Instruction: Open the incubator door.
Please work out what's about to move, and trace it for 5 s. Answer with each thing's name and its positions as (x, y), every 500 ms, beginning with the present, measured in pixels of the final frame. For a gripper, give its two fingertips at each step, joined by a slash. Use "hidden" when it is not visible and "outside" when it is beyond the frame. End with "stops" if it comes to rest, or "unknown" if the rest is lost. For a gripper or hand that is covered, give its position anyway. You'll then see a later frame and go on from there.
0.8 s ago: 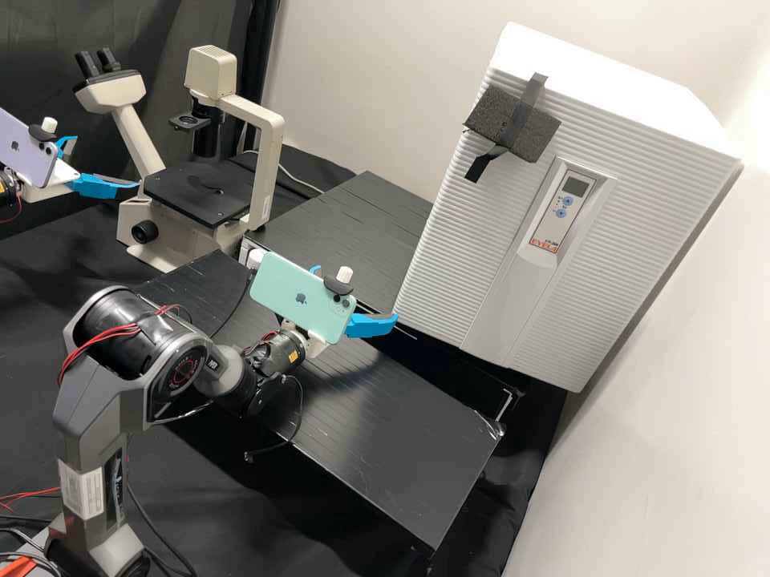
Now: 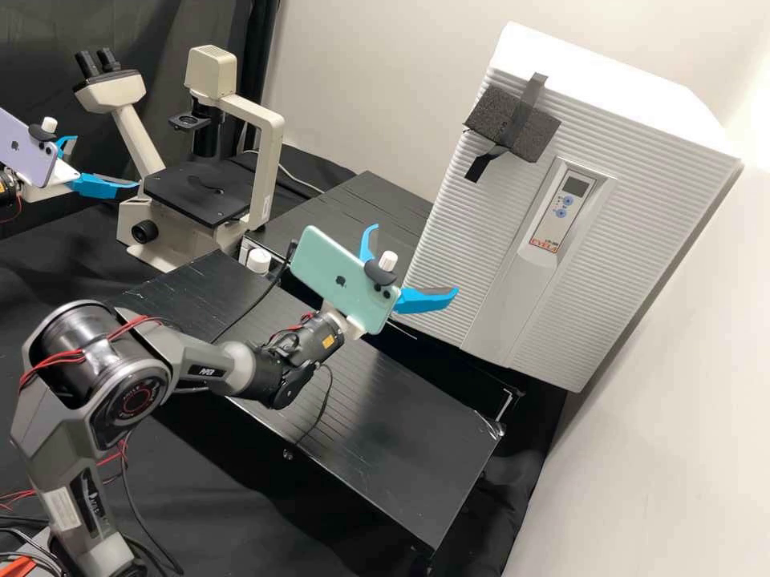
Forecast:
white ribbed incubator door: (555, 232) (555, 232) (555, 232) (555, 232) (555, 232) (555, 232) (555, 232) (555, 233) (555, 235) (555, 236) (558, 247)
robot's right gripper: (453, 294)/(374, 232) (492, 260)/(412, 194) (500, 251)/(420, 185) (503, 253)/(425, 188) (494, 239)/(431, 190) (490, 237)/(427, 189) (491, 240)/(429, 190) (491, 240)/(429, 190) (492, 246)/(428, 198) (491, 259)/(424, 209) (484, 284)/(421, 218)

